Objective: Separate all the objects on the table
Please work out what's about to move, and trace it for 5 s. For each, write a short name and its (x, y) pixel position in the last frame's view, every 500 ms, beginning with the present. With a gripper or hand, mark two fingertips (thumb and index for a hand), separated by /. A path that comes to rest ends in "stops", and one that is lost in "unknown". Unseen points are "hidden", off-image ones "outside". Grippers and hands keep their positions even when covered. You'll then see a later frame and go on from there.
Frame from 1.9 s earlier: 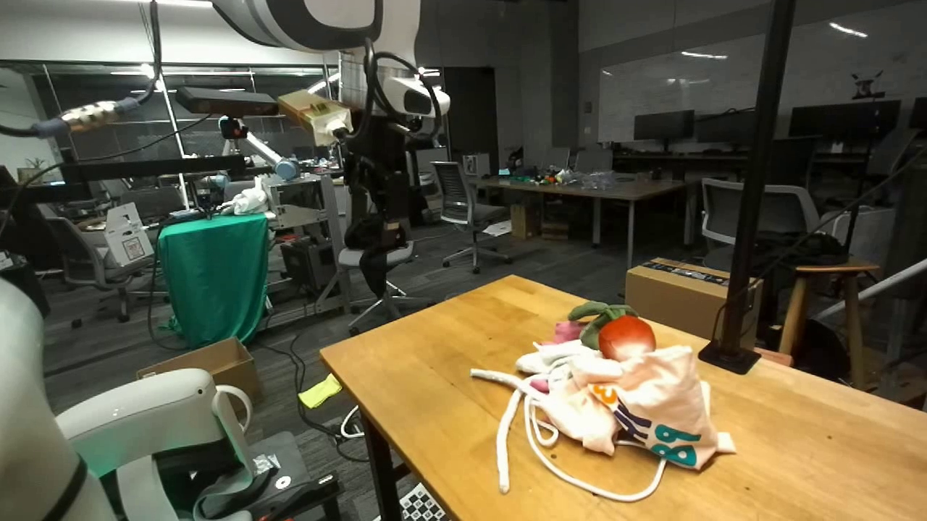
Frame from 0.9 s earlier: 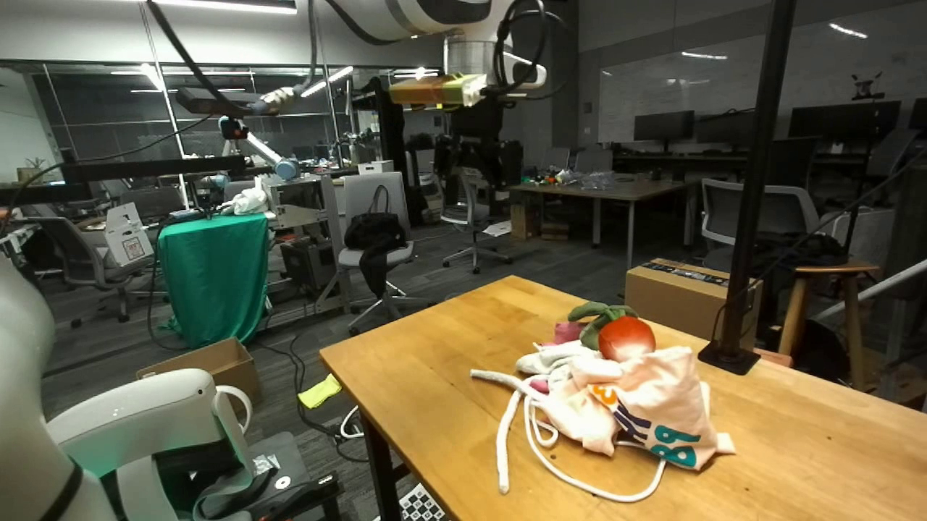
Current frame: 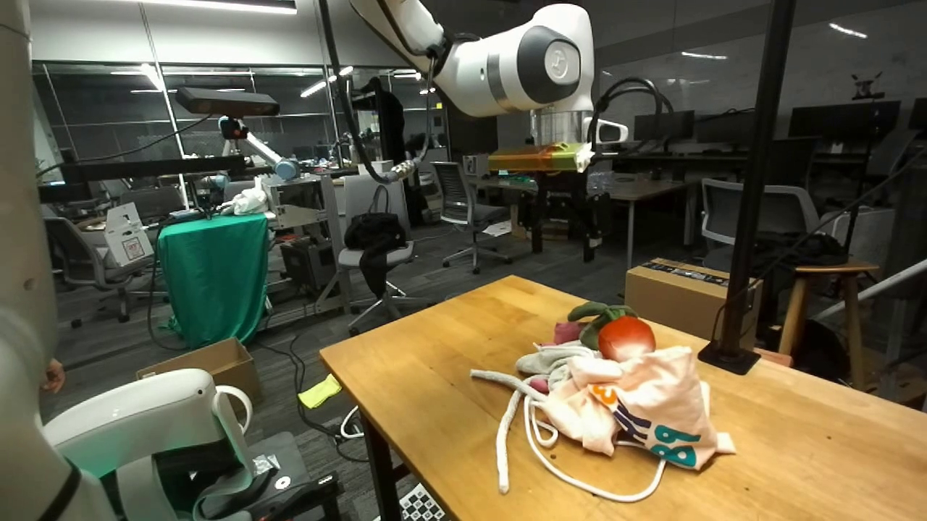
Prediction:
red plush radish with green leaves: (616, 333) (616, 333) (616, 333) (616, 333) (614, 336) (614, 334) (596, 322) (564, 273) (520, 232) (485, 225) (471, 232)
human hand on the right: (62, 379)/(55, 392) (67, 376)/(60, 390) (69, 374)/(62, 388) (71, 373)/(63, 388) (71, 373)/(64, 388) (74, 373)/(66, 389) (69, 377)/(62, 392) (75, 376)/(71, 391) (100, 362)/(97, 378) (118, 351)/(114, 367) (135, 342)/(130, 357)
human hand on the left: outside outside outside outside outside outside outside (67, 201)/(85, 204) (92, 195)/(115, 201) (129, 194)/(155, 202) (168, 201)/(187, 207)
gripper: (591, 262)/(542, 255) (623, 296)/(572, 287) (645, 326)/(592, 316) (645, 340)/(593, 328) (640, 350)/(599, 340) (627, 351)/(614, 348) (609, 332)/(602, 331) (573, 267)/(566, 267) (530, 222)/(523, 223) (491, 218)/(485, 218) (481, 228)/(476, 228)

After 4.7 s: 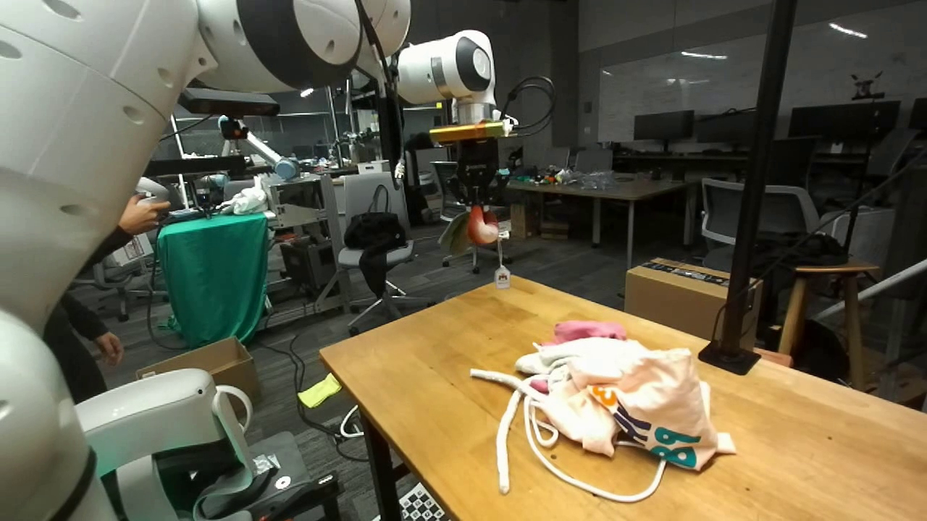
red plush radish with green leaves: (474, 227) (473, 233) (479, 237) (486, 246) (494, 265) (501, 289) stops
human hand on the right: (120, 349)/(116, 365) (139, 341)/(135, 356) (148, 339)/(144, 354) (151, 339)/(147, 353) (152, 339)/(148, 353) (155, 339)/(151, 353) (158, 339)/(152, 355) (156, 339)/(150, 355) (146, 349)/(139, 365) (136, 359)/(128, 375) (126, 365)/(118, 382)
human hand on the left: (143, 197)/(168, 204) (168, 201)/(187, 207) outside outside outside outside outside outside outside outside outside
gripper: (485, 223)/(479, 223) (480, 230)/(475, 230) (488, 234)/(482, 234) (494, 242)/(490, 241) (501, 256)/(496, 255) (514, 257)/(493, 255) (529, 246)/(496, 245) (546, 233)/(511, 233) (529, 238)/(495, 236) (534, 250)/(499, 244) (568, 278)/(529, 268)

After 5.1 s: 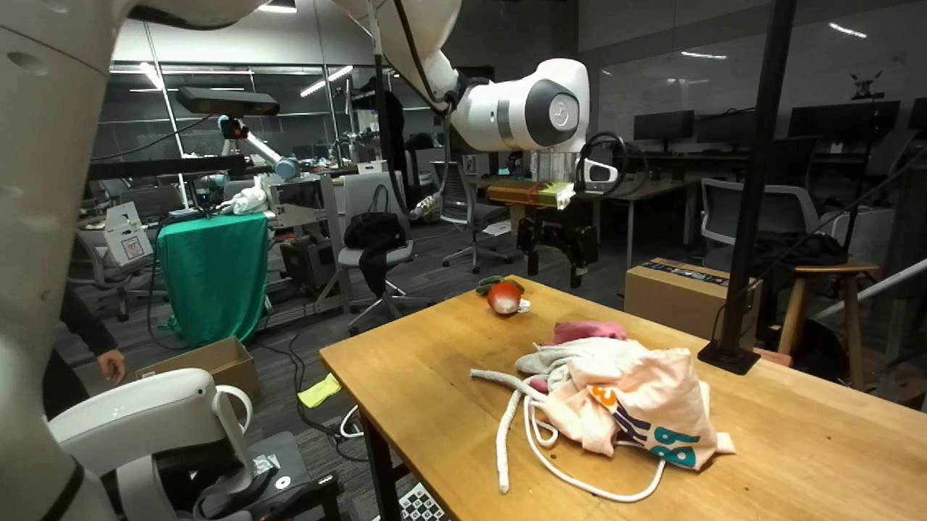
peach cloth with printed letters: (639, 408) (639, 408) (639, 408) (639, 408) (639, 408) (639, 409) (639, 410) (640, 418) (652, 437) (681, 463) (722, 485)
thin white cord: (582, 452) (582, 452) (582, 452) (582, 452) (582, 452) (582, 452) (582, 452) (583, 452) (588, 458) (603, 468) (624, 469)
gripper: (576, 287)/(536, 276) (613, 320)/(569, 305) (656, 346)/(609, 329) (686, 360)/(639, 340) (704, 380)/(657, 356) (674, 385)/(635, 358) (651, 388)/(635, 376) (645, 417)/(643, 415) (679, 477)/(676, 474) outside outside

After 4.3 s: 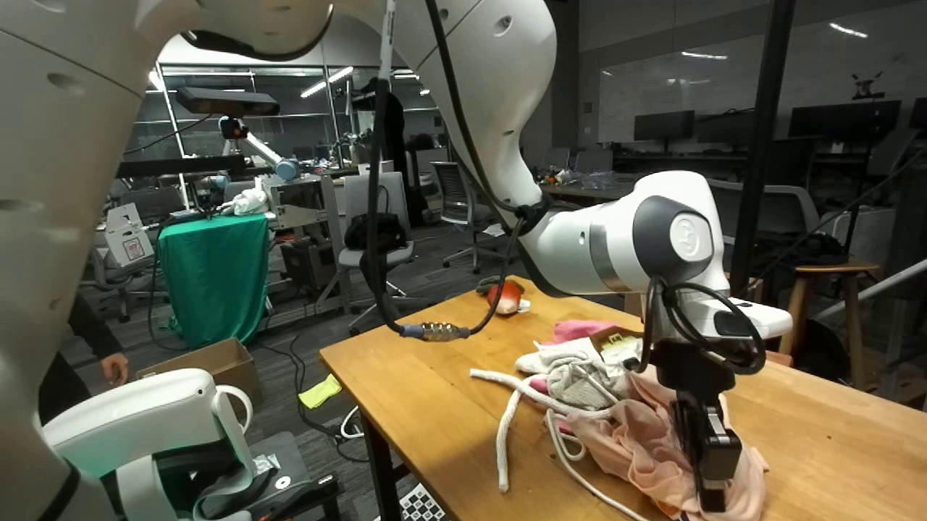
peach cloth with printed letters: (668, 456) (709, 478) (749, 499) (782, 517) hidden hidden hidden hidden hidden hidden hidden
thin white cord: (595, 467) (617, 468) (639, 470) (656, 470) stops
human hand on the right: (127, 369)/(119, 386) (129, 369)/(121, 385) (131, 369)/(123, 384) (131, 369)/(124, 384) (129, 370)/(121, 385) (127, 370)/(119, 386) (126, 369)/(118, 386) (120, 368)/(111, 386) (109, 368)/(98, 386) stops
gripper: (715, 509)/(712, 507) outside outside outside outside outside (745, 475)/(768, 441) (658, 388)/(658, 358) (601, 348)/(587, 321) (583, 353)/(558, 325) (589, 367)/(559, 339)

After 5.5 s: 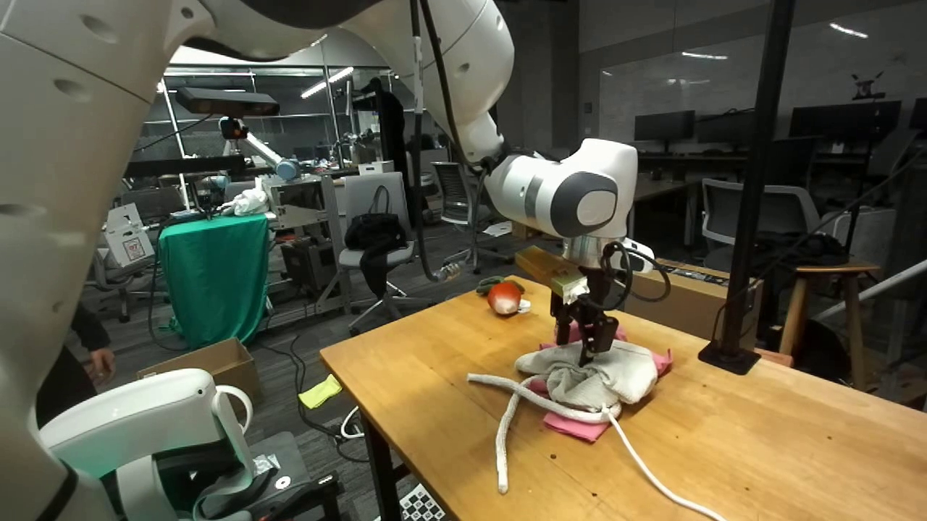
white towel: (592, 373) (592, 375) (621, 383) (656, 386) (674, 379) (716, 371) (833, 369) (880, 390) (885, 408) (881, 426) (869, 446)
pink cloth: (592, 373) (592, 373) (617, 385) (643, 391) stops
thick white rope: (533, 408) (533, 408) (558, 416) (582, 422) stops
thin white cord: (656, 470) (656, 470) (648, 479) (650, 483) (655, 480) (689, 470) (701, 479) stops
gripper: (587, 366)/(563, 345) (580, 370)/(574, 365) (592, 375)/(589, 373) (648, 368)/(644, 365) (695, 331)/(692, 328) (754, 298)/(751, 296) (847, 262)/(845, 259) (919, 250)/(919, 246) (908, 287)/(910, 283) (907, 327)/(910, 323) (873, 355)/(888, 328)

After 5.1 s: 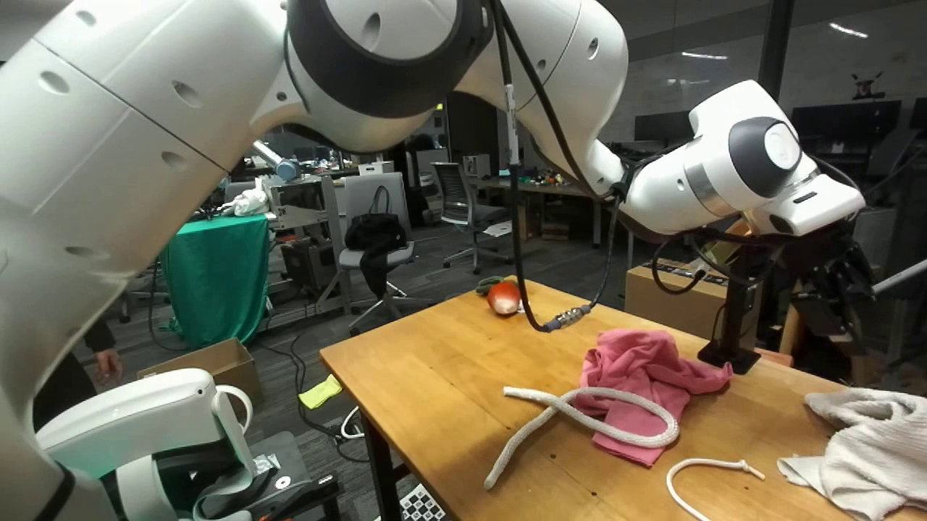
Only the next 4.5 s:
pink cloth: (645, 388) (645, 388) (645, 388) (645, 388) (645, 388) (645, 388) (646, 388) (627, 372) (604, 353) (600, 344)
thick white rope: (584, 423) (584, 423) (584, 423) (584, 423) (584, 423) (584, 422) (585, 421) (570, 404) (553, 385) (553, 376)
gripper: (862, 354)/(878, 325) (732, 343)/(738, 312) (638, 339)/(633, 312) (614, 360)/(595, 334) (632, 384)/(596, 360) (631, 388)/(591, 367) (631, 397)/(589, 372) (627, 383)/(585, 357) (589, 355)/(551, 334) (590, 342)/(552, 326)

